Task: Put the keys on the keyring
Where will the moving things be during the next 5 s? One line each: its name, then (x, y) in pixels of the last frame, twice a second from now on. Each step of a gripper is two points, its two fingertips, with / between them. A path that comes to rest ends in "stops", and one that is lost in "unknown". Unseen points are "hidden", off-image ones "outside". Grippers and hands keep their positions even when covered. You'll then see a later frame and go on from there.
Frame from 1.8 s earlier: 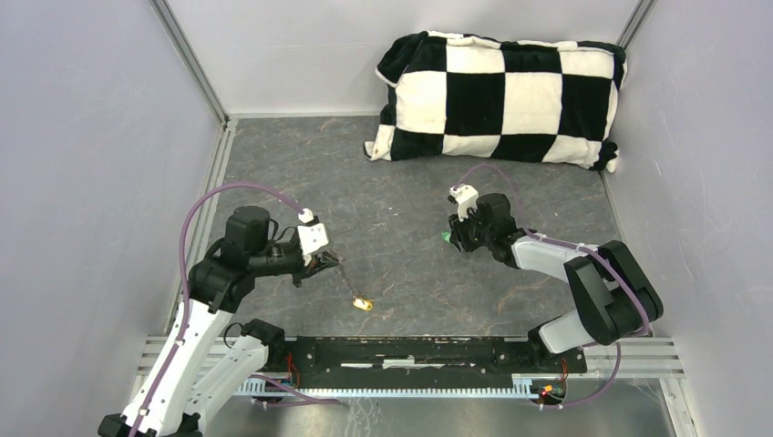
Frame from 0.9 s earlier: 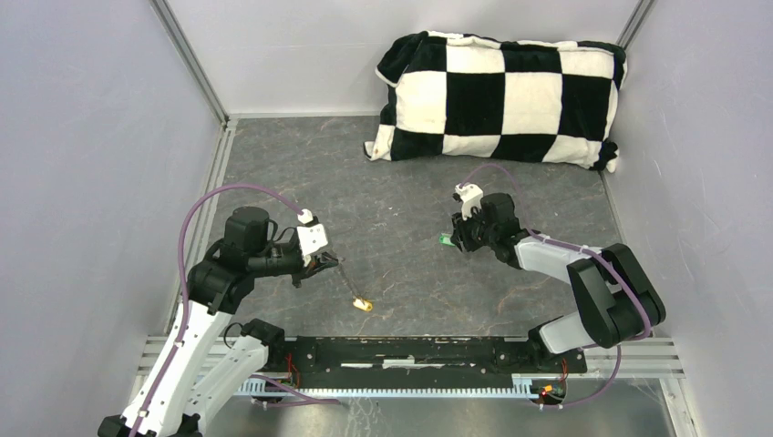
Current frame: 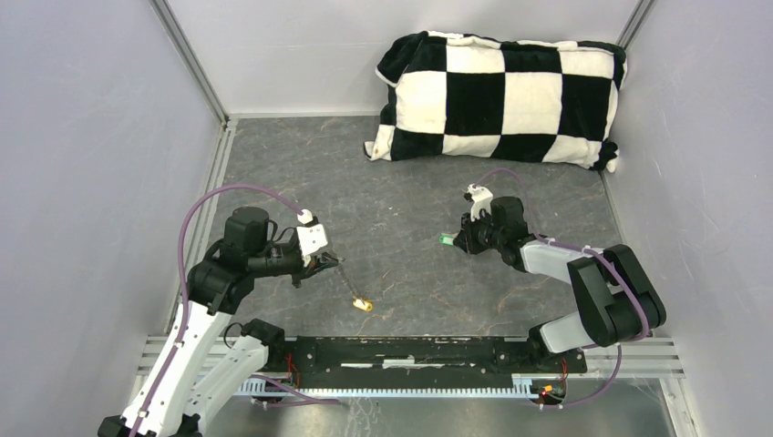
green-tagged key: (448, 239) (448, 239) (448, 239) (445, 243) (440, 244) (407, 253) (409, 282) (418, 293) stops
robot's right gripper: (454, 241)/(456, 240) (456, 238)/(456, 238) (453, 239)/(466, 236) (452, 239)/(452, 239) (448, 237)/(448, 237) (413, 249)/(413, 249) (410, 274)/(410, 274) (421, 286)/(423, 281) (415, 269)/(432, 246) (425, 279)/(441, 263) (421, 293)/(429, 280)

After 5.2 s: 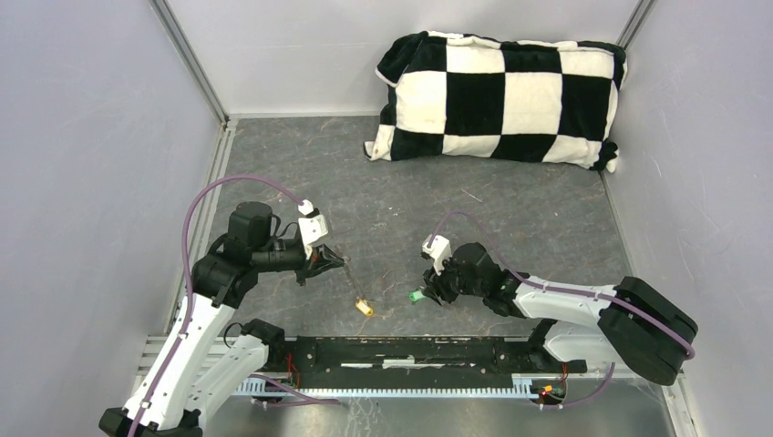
green-tagged key: (419, 295) (418, 295) (418, 293) (415, 293) hidden hidden hidden (352, 270) stops
robot's right gripper: (422, 291)/(429, 281) (422, 292)/(427, 283) (422, 290)/(425, 286) (421, 286)/(421, 286) (397, 273)/(397, 273) (366, 266)/(366, 266) (353, 268)/(353, 268) (346, 263)/(346, 263) (344, 259)/(344, 259) stops

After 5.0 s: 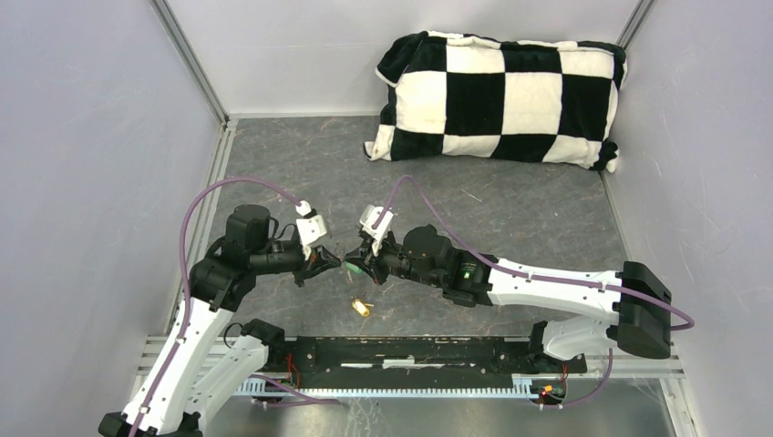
robot's right gripper: (347, 255)/(347, 255) (351, 255)/(351, 255) (351, 254)/(351, 254) (355, 250)/(355, 250) (356, 254)/(356, 254) (359, 256)/(359, 256) (364, 272)/(367, 250) (354, 266)/(352, 243) (355, 274)/(354, 267) (351, 269)/(351, 267) (354, 262)/(354, 262)

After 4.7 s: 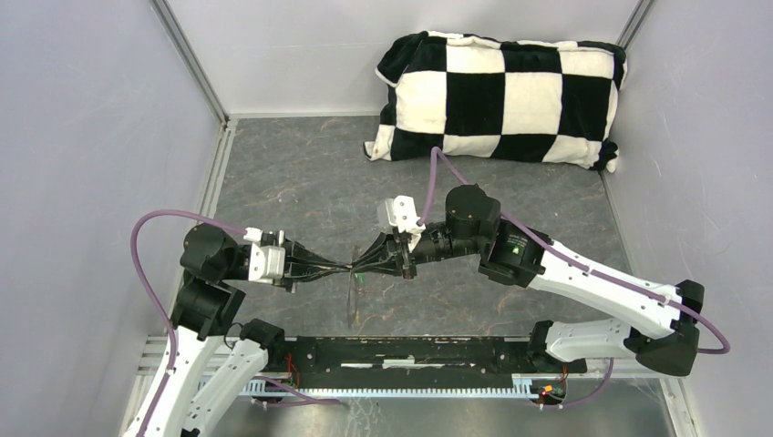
yellow-tagged key: (356, 317) (366, 313) (368, 310) (371, 308) (364, 308) (361, 310) (360, 314) stops
robot's left gripper: (351, 266)/(351, 266) (351, 265)/(351, 270) (353, 261)/(353, 266) (350, 254)/(350, 264) (353, 250)/(353, 261) (353, 248)/(353, 263) (352, 243)/(352, 271) (350, 248)/(350, 273) (345, 250)/(346, 270) (348, 255)/(347, 273) (350, 259)/(349, 271)

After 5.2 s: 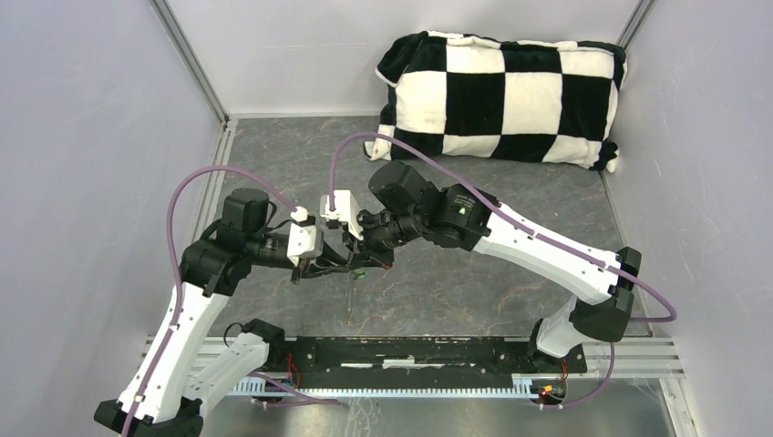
green-tagged key: (359, 274) (356, 272) (362, 249) (363, 246) (363, 253) (361, 257) (361, 261) (362, 263) (369, 265) (366, 270) (365, 270)
yellow-tagged key: (350, 313) (361, 310) (363, 296) (351, 304) (354, 295) (360, 294) (358, 301) (360, 305) (366, 305) (368, 318) (362, 314)
large metal keyring: (350, 290) (351, 286) (359, 264) (355, 260) (356, 257) (357, 266) (356, 271) (357, 274) (363, 279) (362, 293) (360, 291)
robot's left gripper: (350, 265)/(349, 268) (349, 266)/(349, 266) (356, 240)/(356, 240) (355, 239)/(355, 239) (354, 240)/(354, 240) (354, 245)/(354, 245) (354, 250)/(354, 250) (354, 252)/(354, 252) (354, 248)/(354, 261) (354, 252)/(354, 262) (350, 258)/(349, 272)
robot's right gripper: (348, 267)/(348, 267) (349, 270)/(349, 251) (365, 266)/(370, 234) (363, 242)/(365, 234) (365, 251)/(365, 251) (365, 249)/(367, 229) (354, 252)/(354, 245) (353, 248)/(353, 248) (359, 253)/(359, 253) (354, 261)/(354, 261) (354, 263)/(354, 263)

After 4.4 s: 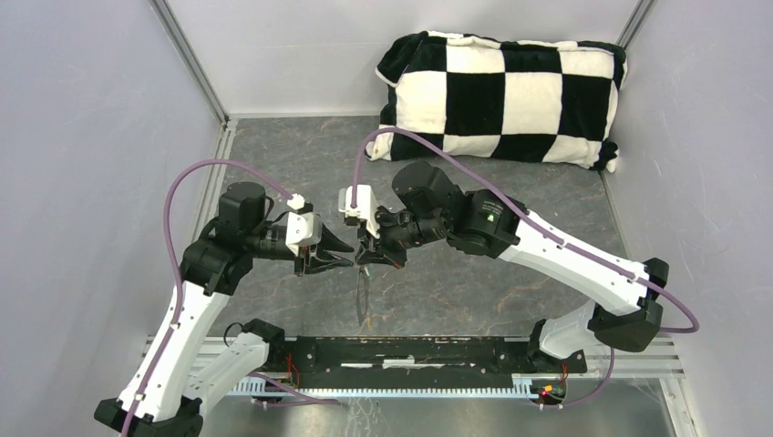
green-tagged key: (366, 270) (365, 270) (365, 270) (364, 270) (361, 270) (363, 265) (366, 254) (364, 262) (364, 266) stops
yellow-tagged key: (368, 319) (363, 315) (357, 311) (357, 308) (359, 306) (367, 304) (375, 296) (373, 307) (364, 306) (367, 302) (366, 315)
large metal keyring: (362, 293) (360, 291) (358, 288) (356, 287) (353, 286) (359, 278) (364, 265) (361, 273) stops
robot's left gripper: (354, 252)/(353, 262) (351, 256)/(350, 270) (349, 256)/(348, 273) (351, 258)/(350, 269) (350, 264)/(350, 264) (356, 255)/(356, 255) (357, 245)/(357, 245) (355, 253)/(355, 253) (356, 255)/(356, 258) (356, 254)/(355, 260) (355, 256)/(355, 264)
robot's right gripper: (356, 261)/(356, 261) (354, 264)/(354, 264) (355, 262)/(355, 262) (349, 262)/(349, 262) (349, 261)/(349, 261) (363, 269)/(367, 242) (364, 256)/(369, 230) (356, 254)/(356, 244) (355, 256)/(355, 256) (357, 254)/(357, 254) (360, 260)/(360, 260)

